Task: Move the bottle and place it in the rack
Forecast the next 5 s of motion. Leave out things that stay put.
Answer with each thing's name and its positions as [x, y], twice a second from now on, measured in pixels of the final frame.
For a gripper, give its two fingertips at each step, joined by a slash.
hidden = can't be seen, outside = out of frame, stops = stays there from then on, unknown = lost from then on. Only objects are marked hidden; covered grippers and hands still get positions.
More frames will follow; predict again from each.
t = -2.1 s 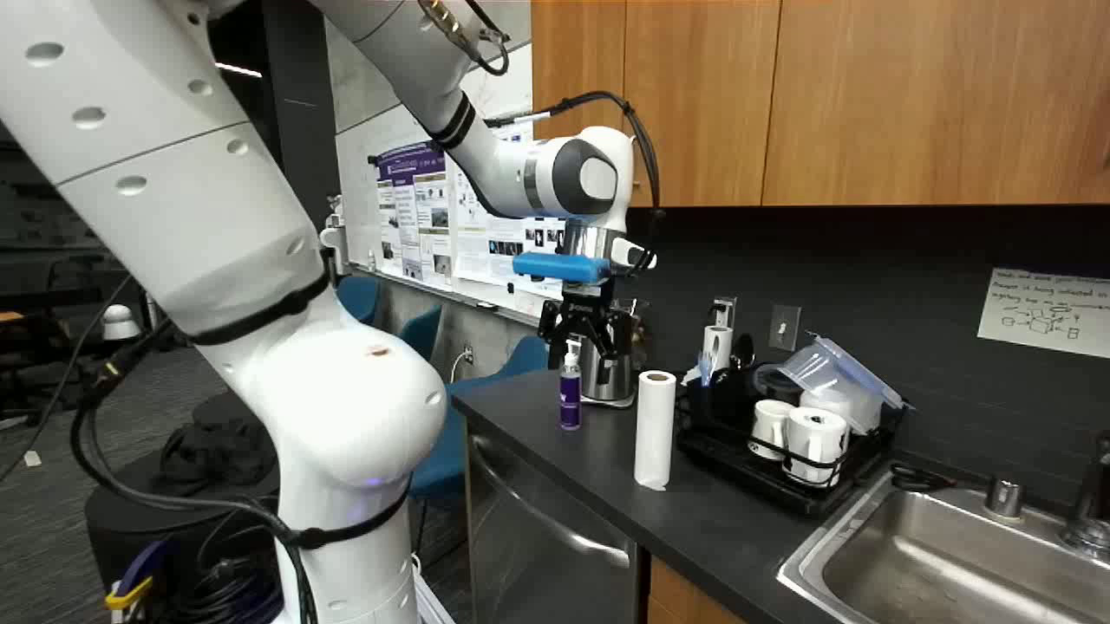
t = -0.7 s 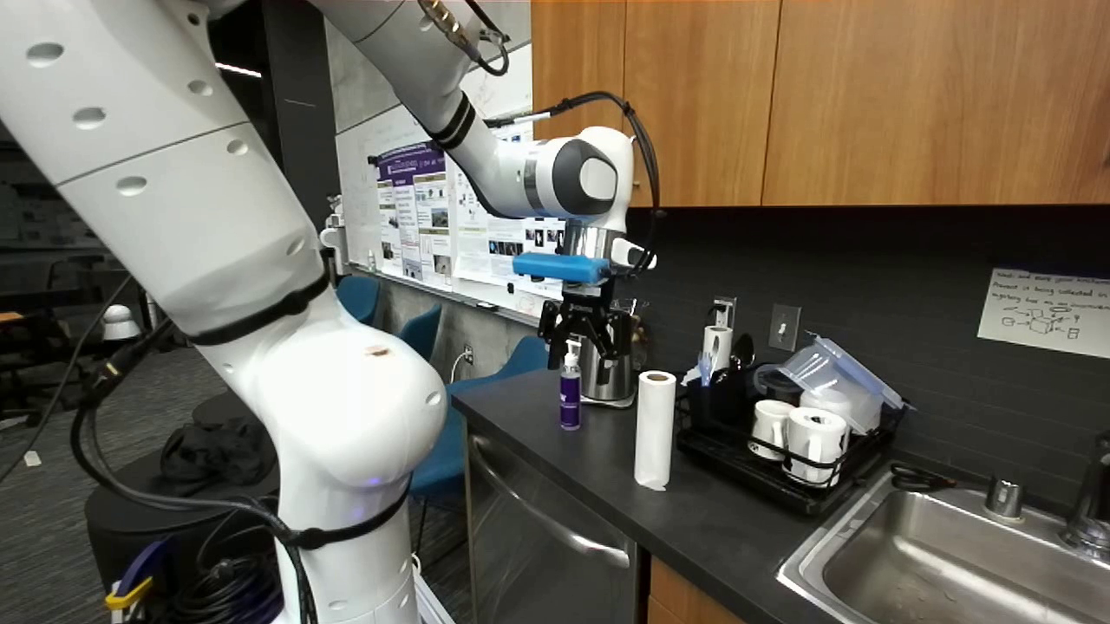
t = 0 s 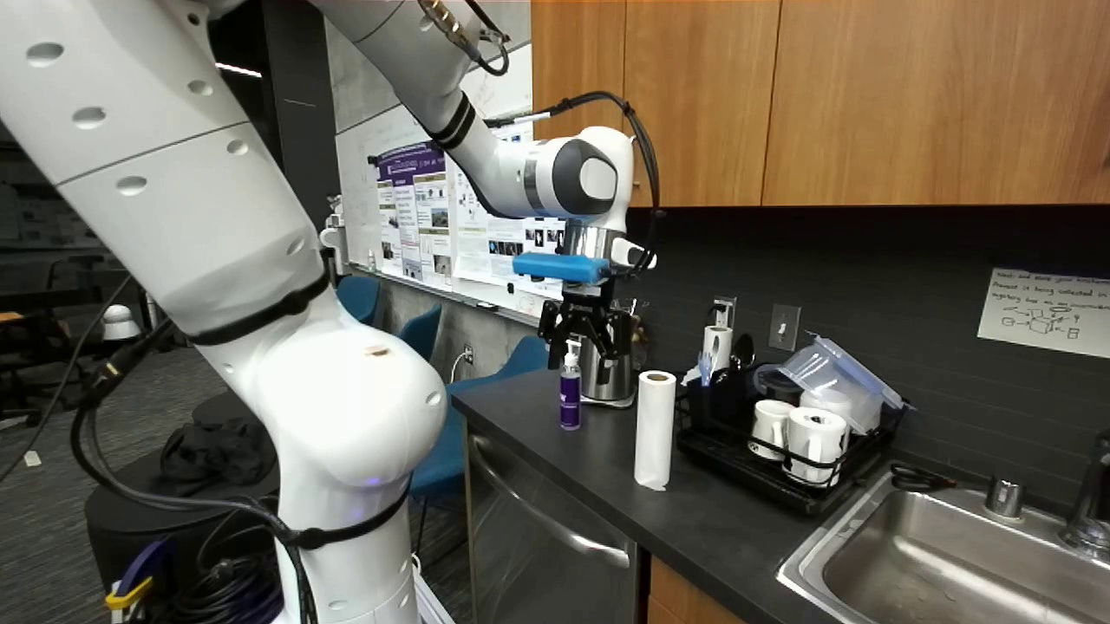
gripper: [601, 385]/[556, 372] [600, 354]/[555, 345] [580, 321]/[537, 317] [561, 309]/[520, 308] [566, 303]/[526, 307] [609, 299]/[569, 306] [606, 307]/[567, 312] [595, 315]/[557, 319] [593, 327]/[557, 330] [591, 349]/[556, 350] [585, 356]/[567, 357]

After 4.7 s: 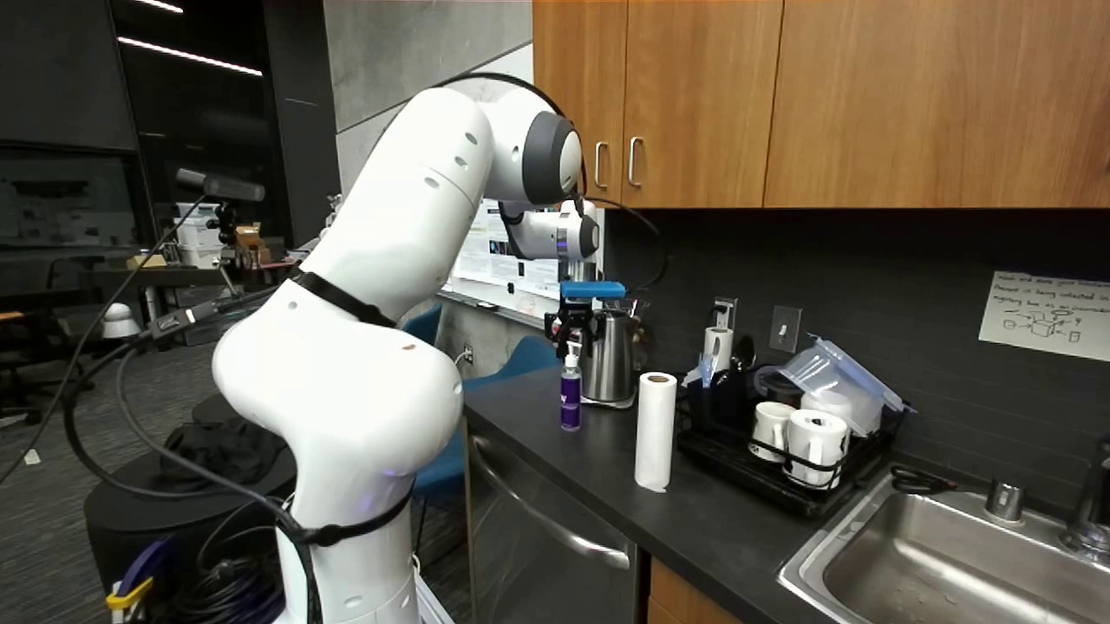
purple pump bottle: [571, 390] [576, 388] [586, 374] [597, 358] [612, 341] [647, 335] [669, 343] [680, 354] stops
gripper: [589, 356]/[560, 357] [583, 355]/[573, 356] [587, 349]/[577, 349] [594, 325]/[584, 326] [616, 306]/[605, 307] [655, 295]/[642, 297] [685, 297]/[671, 299] [685, 315]/[672, 316] [686, 319]/[673, 320] [693, 312]/[680, 314] [692, 312]/[680, 314]

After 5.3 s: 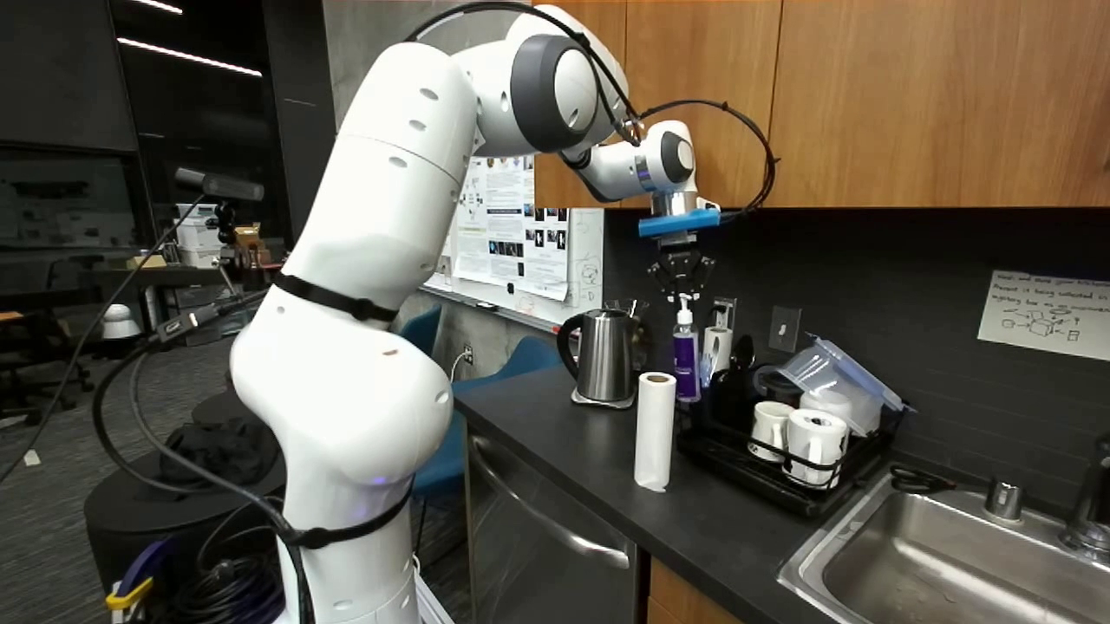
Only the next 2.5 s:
purple pump bottle: [687, 354] [713, 390] [735, 406] stops
gripper: [692, 312]/[679, 314] [700, 308]/[668, 311] [706, 303]/[661, 308] [701, 303]/[656, 306] [675, 294]/[631, 294] [647, 304]/[604, 304]

